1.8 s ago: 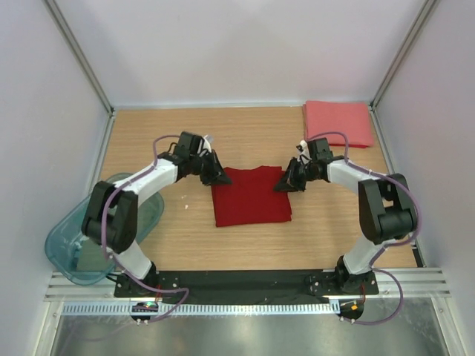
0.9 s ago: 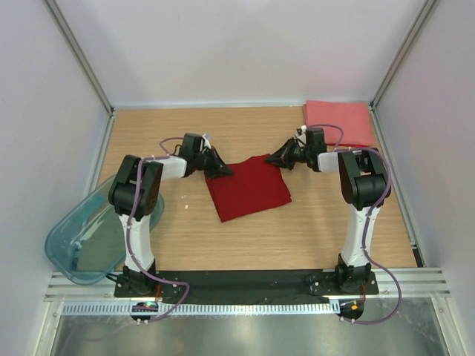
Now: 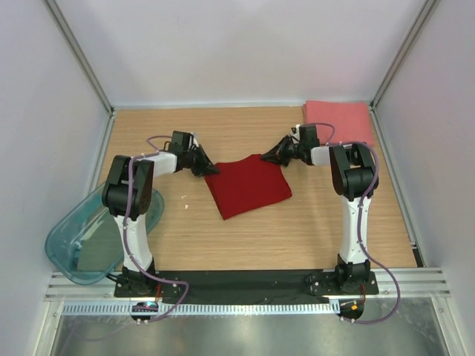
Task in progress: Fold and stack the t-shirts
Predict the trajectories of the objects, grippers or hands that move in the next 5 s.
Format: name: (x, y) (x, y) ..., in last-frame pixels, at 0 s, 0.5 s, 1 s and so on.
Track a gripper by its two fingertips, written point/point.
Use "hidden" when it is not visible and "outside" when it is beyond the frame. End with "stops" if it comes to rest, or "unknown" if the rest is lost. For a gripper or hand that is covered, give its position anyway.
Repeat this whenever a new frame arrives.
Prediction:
dark red folded t-shirt: (248, 185) (248, 185) (249, 183) (249, 183) (245, 186) (245, 182) (276, 147) (306, 121) (315, 116) (319, 113) (319, 112)
robot's left gripper: (218, 171)/(218, 171) (216, 162)/(216, 162) (216, 164)/(224, 162) (196, 194)/(205, 191) (193, 199)/(202, 195) (193, 205)/(202, 201) (195, 209)/(204, 205) (196, 214)/(205, 210) (198, 214)/(207, 210) stops
robot's right gripper: (263, 159)/(263, 159) (268, 145)/(272, 149) (275, 158)/(290, 163) (272, 161)/(285, 164) (256, 165)/(263, 166) (259, 164)/(259, 164) (283, 120)/(284, 120) (314, 96)/(315, 96) (321, 90)/(321, 90) (327, 88)/(327, 88) (334, 86)/(334, 86)

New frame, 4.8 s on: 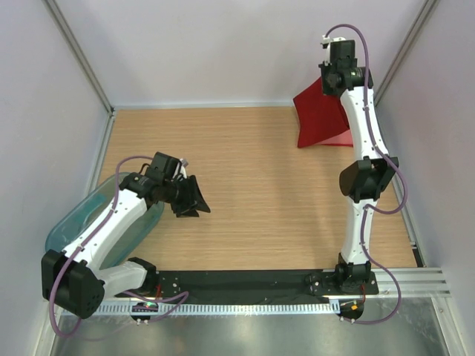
dark red folded t-shirt: (322, 113) (313, 109) (304, 105) (295, 102) (312, 109) (327, 117) (334, 121) (337, 122) stops
robot's right gripper: (330, 88)/(331, 88) (343, 86)/(344, 86) (338, 91)/(339, 91) (315, 79)/(316, 79) (324, 95)/(325, 95) (337, 91)/(337, 91) (350, 100)/(351, 100) (355, 112)/(356, 112) (356, 106)/(377, 110) (289, 102)/(315, 102) (272, 203)/(291, 209)

